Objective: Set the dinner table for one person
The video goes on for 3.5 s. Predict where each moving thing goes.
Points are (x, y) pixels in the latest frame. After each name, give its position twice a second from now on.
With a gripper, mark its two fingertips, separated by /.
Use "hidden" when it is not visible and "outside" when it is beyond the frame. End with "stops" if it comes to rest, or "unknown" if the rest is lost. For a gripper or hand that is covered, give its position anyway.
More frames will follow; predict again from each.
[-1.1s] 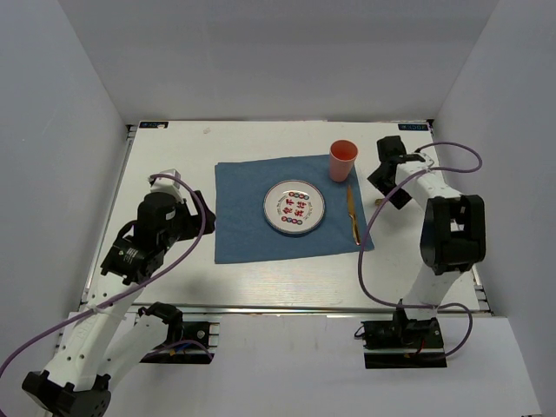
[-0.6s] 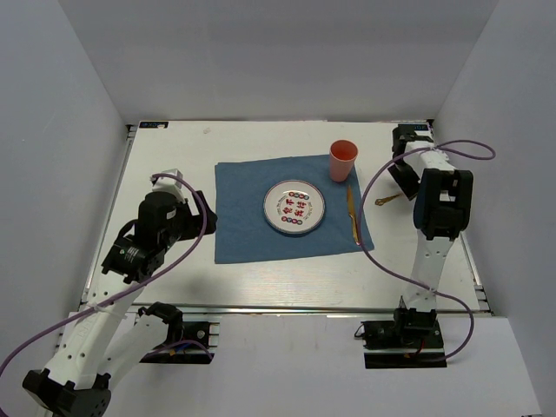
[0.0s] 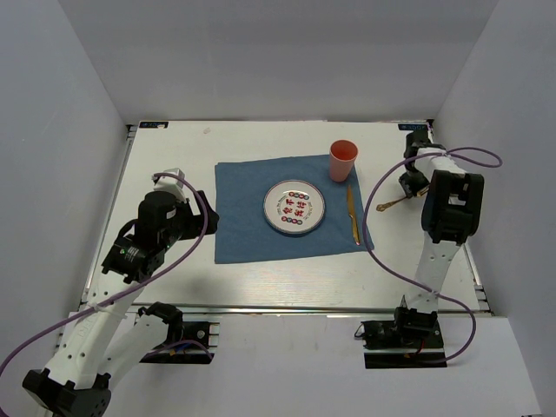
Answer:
gold fork: (404, 198) (372, 156) (264, 213) (233, 223) (228, 221) stops
robot's left gripper: (188, 219)/(217, 215) (180, 219)/(209, 212) (151, 227)/(179, 212) (153, 227)/(181, 212) (155, 227)/(183, 213) (156, 227)/(185, 213) (154, 228)/(182, 213) (143, 226)/(173, 211)
robot's right gripper: (410, 197)/(410, 197) (384, 150)/(384, 150) (264, 203)/(264, 203) (234, 217)/(234, 217) (230, 214)/(230, 214) (225, 214)/(231, 215) (238, 192)/(265, 193) (352, 211)/(384, 209)

